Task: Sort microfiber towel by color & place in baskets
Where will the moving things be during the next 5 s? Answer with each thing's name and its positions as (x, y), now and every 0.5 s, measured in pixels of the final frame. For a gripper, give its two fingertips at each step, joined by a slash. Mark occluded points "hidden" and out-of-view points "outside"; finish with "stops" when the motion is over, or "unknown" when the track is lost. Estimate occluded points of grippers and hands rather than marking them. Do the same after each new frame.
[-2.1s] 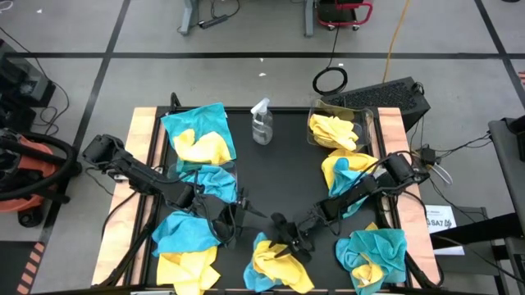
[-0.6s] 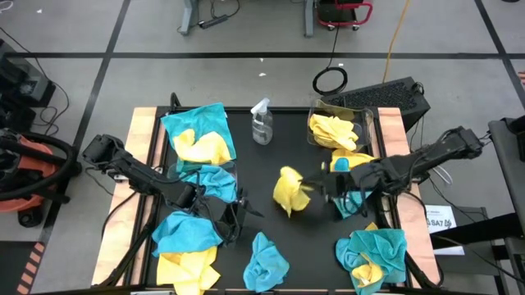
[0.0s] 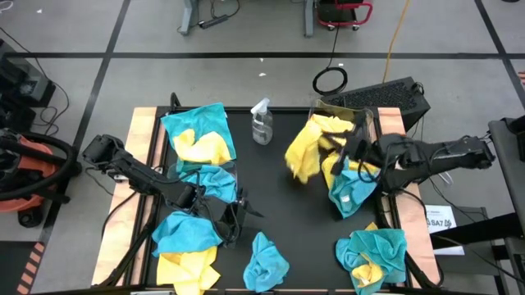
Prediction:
yellow microfiber towel: (306, 151) (326, 129) (341, 113) (337, 121) (334, 127) stops
robot's right gripper: (320, 132)/(320, 132) (336, 104)/(336, 104) (359, 86)/(359, 86) (356, 100)/(356, 100) (341, 114)/(341, 114) (331, 124)/(331, 124) (328, 133)/(328, 133) (327, 131)/(329, 129) (330, 126)/(335, 120) (333, 121)/(339, 113) (332, 127)/(337, 120)

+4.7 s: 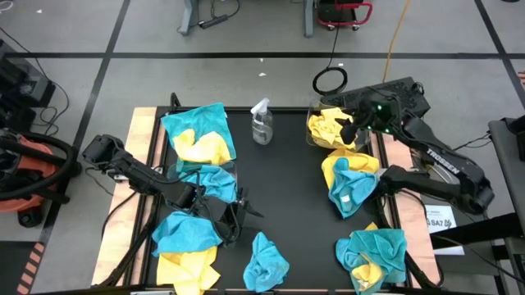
blue microfiber towel: (265, 265) (265, 265) (265, 265) (265, 265) (265, 265) (265, 265) (265, 265) (266, 265) (269, 265) (266, 261) (259, 241)
robot's left gripper: (264, 219)/(261, 231) (264, 219)/(261, 231) (264, 219)/(261, 231) (265, 213)/(263, 226) (259, 232)/(254, 244) (260, 244)/(255, 255) (263, 252)/(255, 269) (271, 258)/(262, 279) (271, 259)/(267, 272) (265, 260)/(265, 261) (258, 237)/(258, 239)
robot's right gripper: (335, 119)/(341, 112) (329, 134)/(332, 127) (325, 149)/(326, 140) (324, 164)/(323, 155) (326, 179)/(323, 169) (326, 191)/(322, 180) (322, 198)/(317, 187) (324, 207)/(318, 197) stops

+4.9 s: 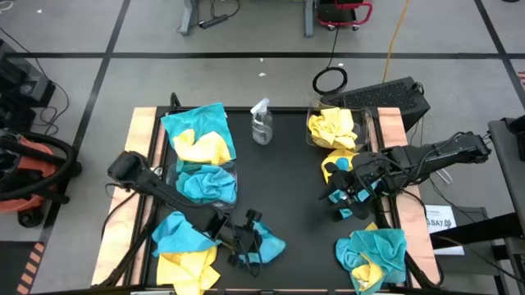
blue microfiber towel: (262, 245) (246, 225) (230, 205) (213, 184) stops
robot's left gripper: (262, 244)/(261, 245) (247, 214)/(247, 215) (227, 187)/(227, 188) (209, 178)/(210, 179) (209, 179)/(209, 180) (215, 188)/(215, 189) (215, 189)/(215, 190) (215, 186)/(215, 193) (214, 181)/(214, 195) (207, 191)/(207, 205) (204, 229)/(202, 245)

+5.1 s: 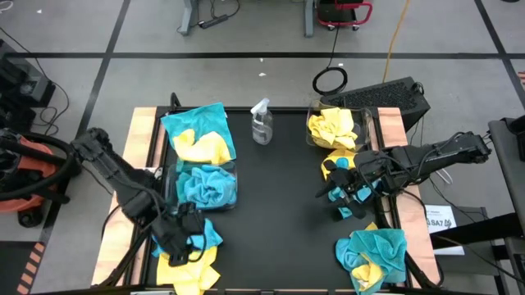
yellow microfiber towel: (188, 270) (188, 270) (188, 270) (190, 270) (192, 269) (193, 269) (194, 269) (199, 267) (201, 258) (208, 243) (220, 226)
robot's left gripper: (202, 235)/(200, 251) (201, 254)/(197, 271) (197, 268)/(194, 285) (194, 254)/(192, 269) (196, 261)/(195, 261) (194, 259)/(194, 262) (198, 248)/(197, 262) (196, 256)/(196, 256) (194, 252)/(194, 252) (198, 239)/(198, 239) (212, 221)/(212, 221)
robot's right gripper: (322, 209)/(316, 198) (322, 209)/(316, 198) (320, 209)/(314, 197) (315, 212)/(310, 201) (315, 212)/(309, 201) (315, 212)/(309, 201) (315, 212)/(310, 201) (315, 212)/(310, 201) (315, 212)/(310, 201) (311, 212)/(306, 201) (304, 207)/(297, 192)

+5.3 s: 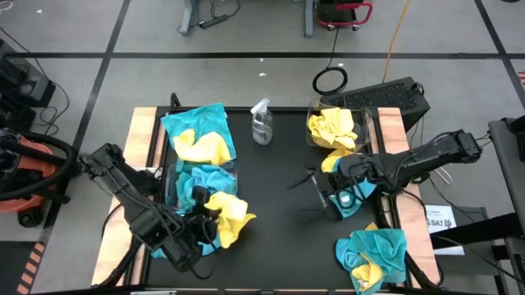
yellow microfiber towel: (227, 216) (246, 213) (264, 210) (271, 210) (275, 210) (277, 198) (297, 162) (315, 138) (322, 129) (330, 121) (330, 123)
robot's left gripper: (221, 213)/(221, 213) (242, 207)/(242, 208) (261, 205)/(261, 205) (273, 206)/(273, 206) (280, 206)/(280, 206) (277, 190)/(275, 200) (259, 188)/(257, 201) (250, 212)/(248, 225) (250, 226)/(248, 240) (249, 230)/(246, 243) (248, 230)/(246, 244)
robot's right gripper: (295, 210)/(287, 189) (281, 208)/(274, 184) (273, 210)/(267, 187) (270, 216)/(262, 193) (268, 211)/(264, 200) (267, 198)/(267, 197) (293, 154)/(293, 154) (329, 117)/(329, 117) (339, 107)/(339, 107) (329, 118)/(330, 117) (323, 129)/(324, 129)

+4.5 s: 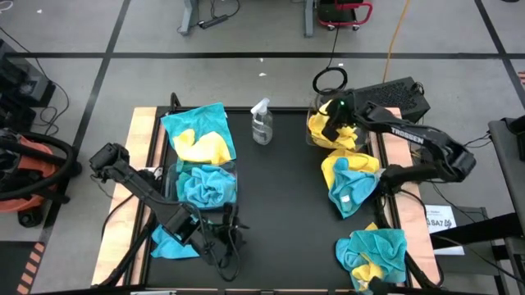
robot's left gripper: (249, 230)/(246, 243) (248, 230)/(246, 244) (248, 230)/(246, 244) (248, 230)/(246, 244) (249, 230)/(246, 244) (249, 230)/(246, 244) (248, 230)/(246, 244) (248, 229)/(245, 243) (239, 227)/(236, 240) (212, 234)/(210, 247) (195, 239)/(194, 252)
robot's right gripper: (329, 118)/(330, 117) (323, 129)/(324, 129) (322, 132)/(323, 131) (326, 130)/(332, 121) (331, 126)/(338, 117) (324, 124)/(324, 124) (321, 137)/(321, 137) (326, 133)/(326, 133) (337, 131)/(338, 130) (335, 143)/(338, 135) (332, 148)/(333, 137)

